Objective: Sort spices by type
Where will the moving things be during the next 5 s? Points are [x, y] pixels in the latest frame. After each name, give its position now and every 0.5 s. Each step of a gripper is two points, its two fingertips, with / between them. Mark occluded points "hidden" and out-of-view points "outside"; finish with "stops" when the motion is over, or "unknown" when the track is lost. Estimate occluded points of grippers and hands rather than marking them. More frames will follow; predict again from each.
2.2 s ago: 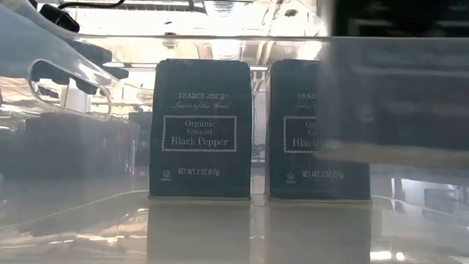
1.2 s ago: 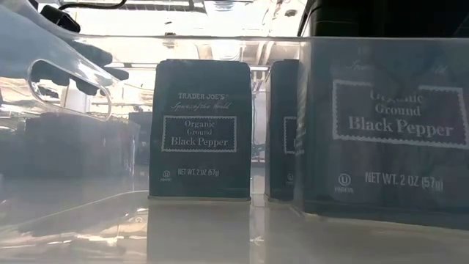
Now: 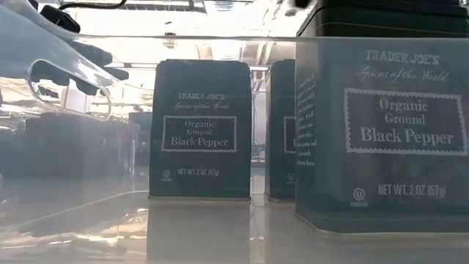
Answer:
robot's left gripper: [122, 74]/[109, 60] [122, 74]/[109, 60] [122, 74]/[109, 60] [122, 74]/[109, 60] [122, 73]/[109, 59] [123, 66]/[112, 42] [125, 38]/[120, 9] [123, 22]/outside outside outside outside
robot's right gripper: outside/[274, 3] outside outside outside outside/[327, 3] [327, 0]/[329, 5] [339, 21]/[340, 23] [380, 46]/[380, 48] [384, 52]/[384, 53] [378, 48]/[378, 49] [370, 50]/[370, 51]

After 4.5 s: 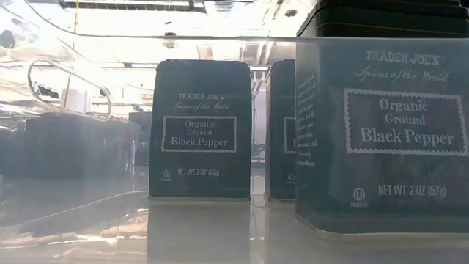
robot's left gripper: outside outside outside outside outside outside [184, 50]/[191, 36] [257, 98]/[263, 90] [253, 124]/[259, 118] [254, 123]/[262, 116] [258, 123]/[266, 115]
robot's right gripper: [378, 48]/[378, 49] [370, 50]/[370, 51] [365, 53]/[365, 54] stops

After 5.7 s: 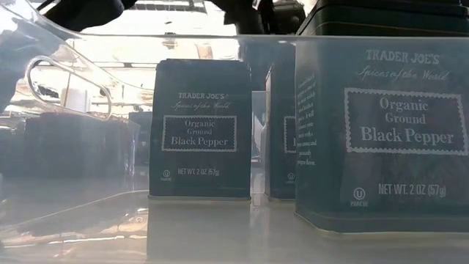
robot's left gripper: [251, 109]/[261, 98] [226, 71]/[233, 58] [185, 85]/[189, 76] [135, 79]/[139, 64] [123, 73]/[119, 63] [124, 84]/[122, 73] [133, 77]/[130, 63] [133, 78]/[130, 65] [133, 77]/[129, 66] [134, 77]/[131, 64] [138, 72]/[137, 58]
robot's right gripper: [364, 54]/[365, 55] [362, 56]/[362, 57] [358, 77]/[361, 80] [341, 80]/[351, 88] [321, 79]/[337, 91] [251, 70]/[257, 80] [248, 100]/[247, 106] [260, 128]/[251, 132] [278, 112]/[272, 117] [328, 94]/[323, 98] [342, 120]/[336, 122]

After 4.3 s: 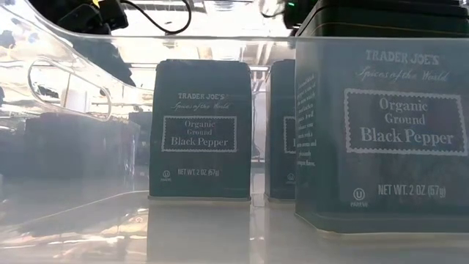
robot's left gripper: [133, 77]/[130, 65] [138, 72]/[137, 58] [138, 73]/[138, 59] [138, 73]/[138, 59] [139, 72]/[140, 58] stops
robot's right gripper: [304, 90]/[300, 94] [337, 115]/[332, 117] [343, 131]/[336, 131] [347, 140]/[340, 140] [347, 142]/[339, 142] [347, 143]/[339, 142] [347, 143]/[339, 142] [347, 143]/[339, 142] [346, 143]/[337, 142] [347, 142]/[336, 141] [333, 103]/[329, 102]

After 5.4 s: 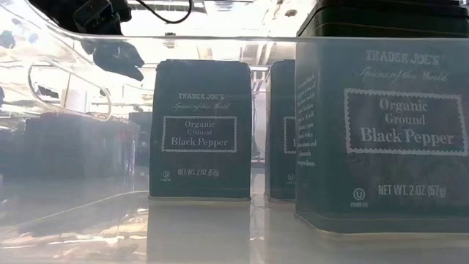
robot's right gripper: [281, 70]/[292, 75] [221, 74]/[227, 77] [207, 110]/[210, 112] [210, 134]/[212, 135] [211, 143]/[213, 143] [215, 144]/[219, 145] [241, 103]/[244, 106] [303, 63]/[302, 68] [330, 98]/[325, 101] [326, 121]/[320, 123] [325, 135]/[319, 137]

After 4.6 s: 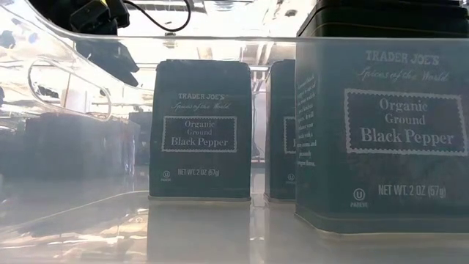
robot's left gripper: [136, 75]/[136, 61] [136, 76]/[136, 61] [136, 76]/[136, 61] [136, 76]/[136, 61] [136, 75]/[136, 61] [137, 74]/[138, 59] [137, 74]/[138, 59] [138, 69]/[135, 57] [130, 52]/[121, 37] [125, 54]/[113, 39] [126, 70]/[114, 60]
robot's right gripper: [325, 124]/[320, 125] [326, 137]/[320, 139] [327, 141]/[321, 143] [329, 141]/[322, 144] [326, 133]/[320, 135] [324, 114]/[320, 116] [327, 90]/[326, 94] [328, 70]/[330, 78] [322, 60]/[327, 72] [316, 58]/[327, 72] [310, 51]/[320, 67]

